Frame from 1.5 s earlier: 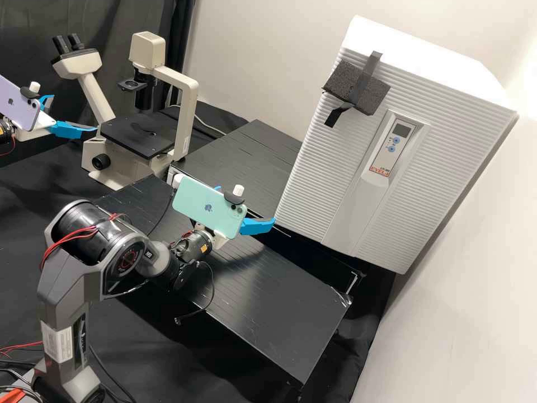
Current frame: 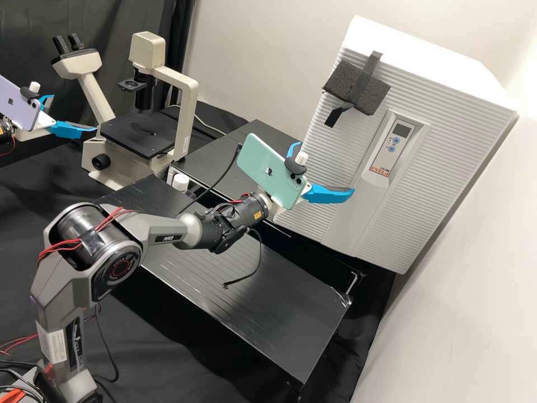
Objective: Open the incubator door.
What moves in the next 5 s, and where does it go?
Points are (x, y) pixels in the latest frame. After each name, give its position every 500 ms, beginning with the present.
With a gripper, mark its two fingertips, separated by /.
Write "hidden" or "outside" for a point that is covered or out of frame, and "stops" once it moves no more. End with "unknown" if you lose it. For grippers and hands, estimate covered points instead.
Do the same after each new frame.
robot's right gripper: (350, 194)/(297, 145) (347, 184)/(293, 138) (344, 175)/(291, 130) (348, 185)/(299, 140) (348, 184)/(299, 136) (350, 182)/(301, 135) (348, 172)/(318, 144) (345, 171)/(315, 144) (343, 170)/(312, 143) (343, 171)/(310, 145) (343, 173)/(310, 147)

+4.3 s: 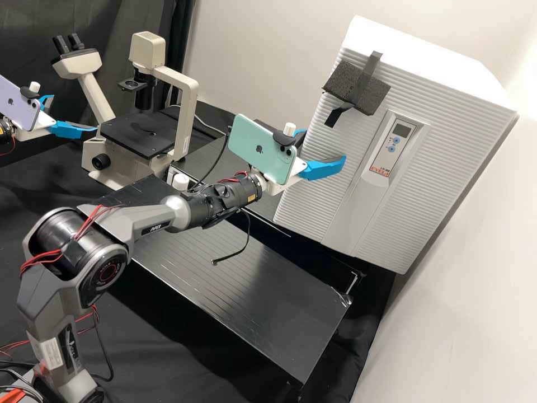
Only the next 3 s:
white ribbed incubator door: (388, 160) (388, 160) (388, 161) (389, 163) (390, 169) (394, 178) (401, 189)
robot's right gripper: (343, 170)/(311, 144) (343, 172)/(310, 147) (343, 172)/(310, 147) (347, 178)/(311, 152) (357, 207)/(295, 161) (351, 244)/(301, 178) (320, 223)/(273, 155)

